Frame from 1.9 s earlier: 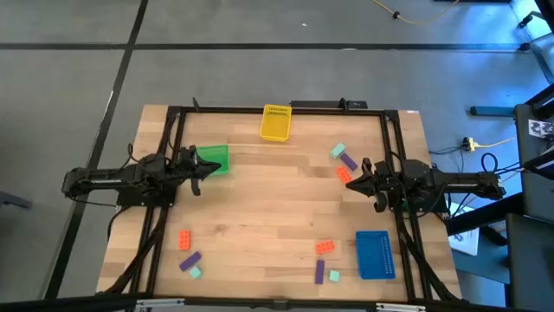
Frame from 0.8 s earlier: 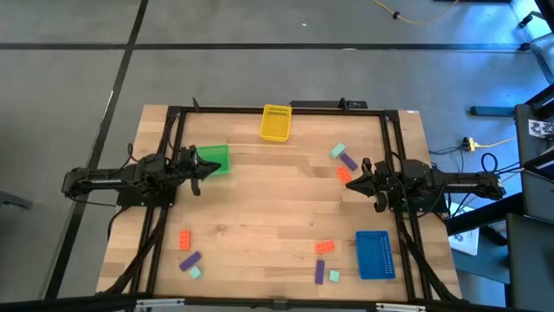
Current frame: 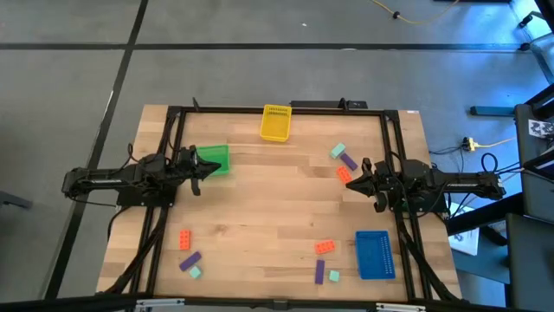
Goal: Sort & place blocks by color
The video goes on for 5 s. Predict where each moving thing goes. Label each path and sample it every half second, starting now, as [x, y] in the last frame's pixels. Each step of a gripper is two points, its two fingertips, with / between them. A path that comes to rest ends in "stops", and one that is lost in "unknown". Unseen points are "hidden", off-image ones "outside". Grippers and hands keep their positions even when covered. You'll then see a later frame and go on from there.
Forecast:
robot's right gripper: [346, 187]/[346, 186] [346, 187]/[346, 186] [346, 187]/[346, 186] [346, 187]/[346, 186] [346, 187]/[346, 186] [346, 187]/[346, 186] [346, 187]/[346, 186] [346, 187]/[346, 186] [346, 187]/[346, 186] [350, 177]/[349, 176] [382, 138]/[381, 137]

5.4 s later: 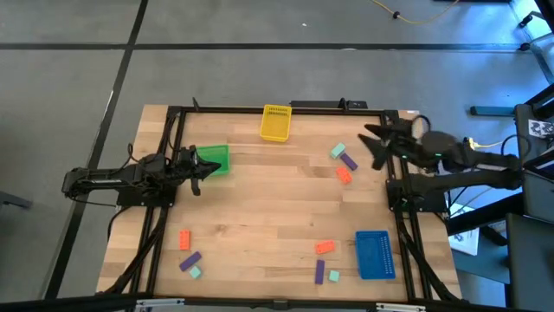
mint green rectangular block: [338, 150] hidden hidden [338, 150] [338, 150] hidden hidden hidden [319, 154] stops
robot's left gripper: [221, 166]/[221, 166] [221, 166]/[221, 166] [221, 166]/[221, 166] [221, 166]/[221, 166] [221, 166]/[221, 166] [221, 166]/[221, 166] [221, 166]/[221, 166] [221, 166]/[221, 166] [221, 166]/[221, 166] [221, 161]/[221, 161] [222, 150]/[222, 150]
robot's right gripper: [355, 137]/[362, 127] [341, 145]/[358, 144] [333, 149]/[348, 156] [331, 143]/[345, 152] [331, 144]/[344, 152] [335, 147]/[340, 151] [337, 131]/[344, 133] [326, 140]/[331, 136] [318, 152]/[318, 146] [317, 159]/[317, 153] [319, 157]/[318, 151]

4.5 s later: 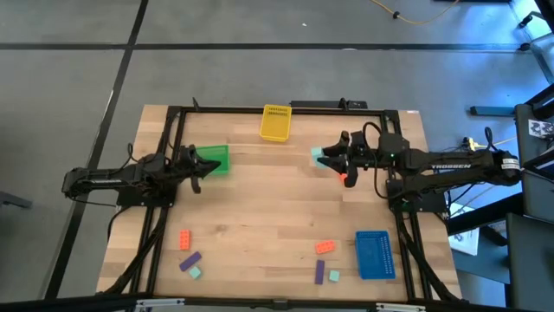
mint green rectangular block: [319, 157] [319, 156] [320, 157] [319, 162] [358, 240] hidden hidden hidden hidden [371, 250] [371, 250]
robot's left gripper: [221, 161]/[221, 161] [222, 150]/[222, 150] [236, 156]/[236, 156] [236, 151]/[236, 151] stops
robot's right gripper: [317, 159]/[317, 153] [319, 157]/[318, 151] [320, 159]/[318, 153] [318, 168]/[316, 162] [355, 243]/[358, 238] [369, 254]/[372, 247] [368, 252]/[367, 243] [367, 254]/[366, 243] [371, 258]/[371, 243] [383, 257]/[383, 238] [322, 217]/[326, 206]

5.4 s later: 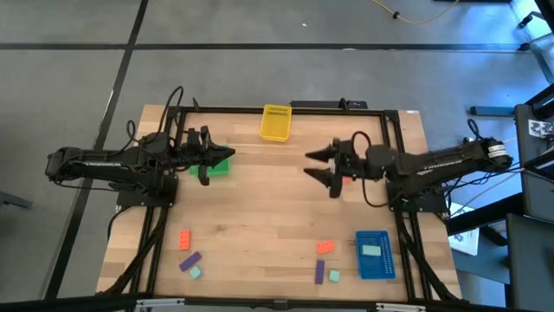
orange studded brick: [344, 174] [344, 174] [344, 174] [344, 174] [344, 174] [344, 174] [344, 174] [344, 174] hidden hidden [311, 162]
robot's right gripper: [304, 169]/[305, 155] [303, 163]/[307, 150] [304, 165]/[305, 158] [304, 164]/[304, 164] [304, 163]/[304, 163] [305, 156]/[305, 155] [339, 172]/[352, 164] [340, 178]/[355, 172] [341, 180]/[352, 175] [343, 179]/[349, 177] [306, 166]/[310, 163]

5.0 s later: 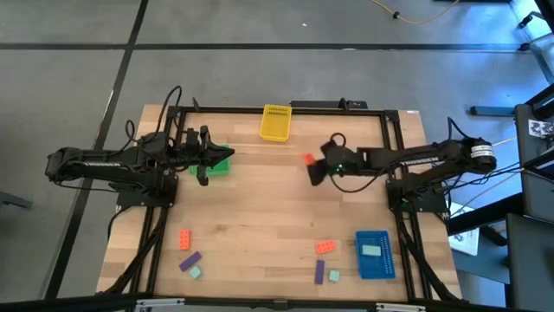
orange studded brick: [311, 162] [281, 145] [280, 142] [274, 123] [280, 121] [284, 123] [284, 124] hidden [282, 133] stops
robot's right gripper: [306, 166]/[310, 163] [280, 152]/[282, 146] [278, 148]/[281, 142] [273, 128]/[279, 125] [279, 129]/[285, 126] [283, 129]/[289, 127] [280, 131]/[290, 127] [282, 127]/[295, 119] [303, 157]/[310, 145] [308, 167]/[310, 151] [308, 166]/[310, 150]

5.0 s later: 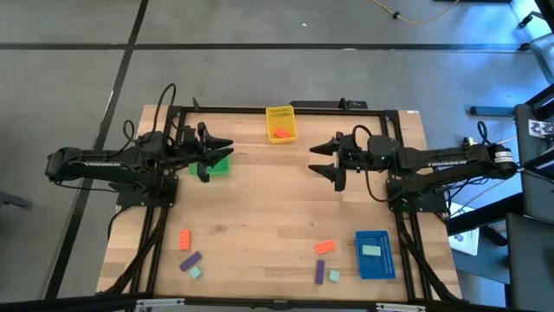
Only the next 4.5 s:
robot's left gripper: [233, 142]/[234, 149] [234, 143]/[234, 150] [234, 147]/[235, 154] [205, 187]/[211, 194] [182, 225]/[192, 228] [181, 236]/[191, 239] stops

